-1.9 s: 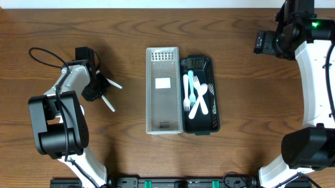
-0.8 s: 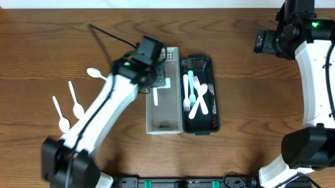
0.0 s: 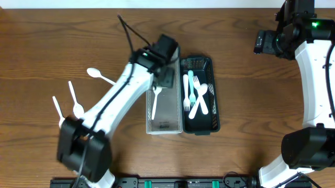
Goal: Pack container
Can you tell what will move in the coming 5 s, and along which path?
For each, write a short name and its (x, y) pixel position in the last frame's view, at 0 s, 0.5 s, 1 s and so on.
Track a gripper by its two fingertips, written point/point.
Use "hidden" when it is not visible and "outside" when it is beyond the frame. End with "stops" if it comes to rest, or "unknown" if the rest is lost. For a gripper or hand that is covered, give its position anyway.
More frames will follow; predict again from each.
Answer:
white plastic spoon: (104, 78) (104, 78) (104, 78) (104, 78) (104, 78) (108, 76) (121, 70) (148, 81) (166, 90) (166, 93) (166, 93)
robot's left gripper: (150, 74)/(167, 77) (86, 64)/(100, 52) (98, 84)/(109, 72) (101, 85)/(112, 74) (104, 82)/(109, 77) (107, 80)/(107, 80) (122, 71)/(123, 71) (165, 80)/(165, 80) (159, 89)/(170, 90) (137, 76)/(152, 78) (49, 79)/(66, 68)

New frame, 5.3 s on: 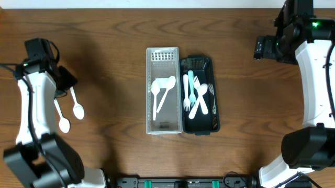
white plastic spoon: (76, 100) (76, 100) (77, 100) (78, 101) (84, 94) (95, 82) (146, 80) (159, 86) (160, 93) stops
robot's left gripper: (56, 95)/(70, 84) (69, 105)/(82, 95) (72, 105)/(85, 96) (76, 103)/(82, 99) (79, 102)/(80, 101) (91, 90)/(92, 90) (151, 75)/(152, 75) (165, 88)/(166, 88) (155, 84)/(165, 86) (39, 75)/(56, 66) (31, 110)/(45, 99)

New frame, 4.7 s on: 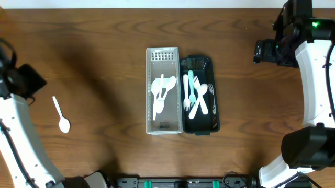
white plastic spoon: (61, 115) (61, 115) (61, 115) (62, 115) (63, 113) (69, 106) (75, 99) (103, 92) (145, 86) (164, 87) (166, 89)
robot's left gripper: (19, 93)/(35, 82) (39, 112)/(52, 102) (50, 119)/(63, 110) (57, 116)/(68, 109) (61, 114)/(66, 110) (63, 113)/(65, 112) (70, 111)/(70, 111) (114, 63)/(114, 63) (163, 75)/(164, 75) (161, 83)/(169, 85) (142, 56)/(165, 64)
robot's right gripper: (257, 58)/(284, 62) (257, 58)/(284, 62) (256, 58)/(284, 62) (256, 58)/(284, 62) (256, 58)/(284, 62) (256, 58)/(284, 62) (256, 57)/(284, 61) (257, 52)/(284, 56) (257, 52)/(284, 56) (257, 52)/(284, 56) (257, 43)/(285, 46)

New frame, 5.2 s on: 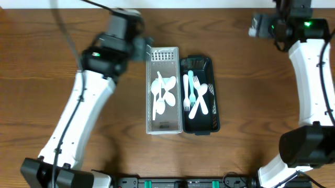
robot's left gripper: (108, 35)/(138, 38) (64, 29)/(94, 25) (74, 52)/(103, 49) (84, 85)/(115, 85) (82, 92)/(113, 91) (91, 116)/(118, 117) (92, 128)/(118, 130) (92, 128)/(118, 130) (92, 128)/(118, 130) (92, 128)/(118, 130) (85, 119)/(114, 119)
robot's right gripper: (251, 17)/(280, 20) (242, 18)/(269, 17) (265, 28)/(297, 28) (254, 80)/(284, 81) (247, 99)/(275, 99) (245, 119)/(272, 119) (249, 114)/(280, 112) (242, 104)/(272, 101) (239, 106)/(269, 102) stops

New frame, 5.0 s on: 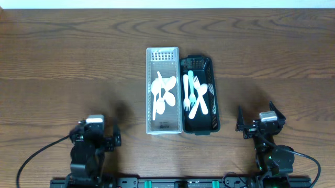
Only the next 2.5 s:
robot's left gripper: (85, 119)/(114, 119) (90, 104)/(119, 105) (98, 104)/(126, 107) stops

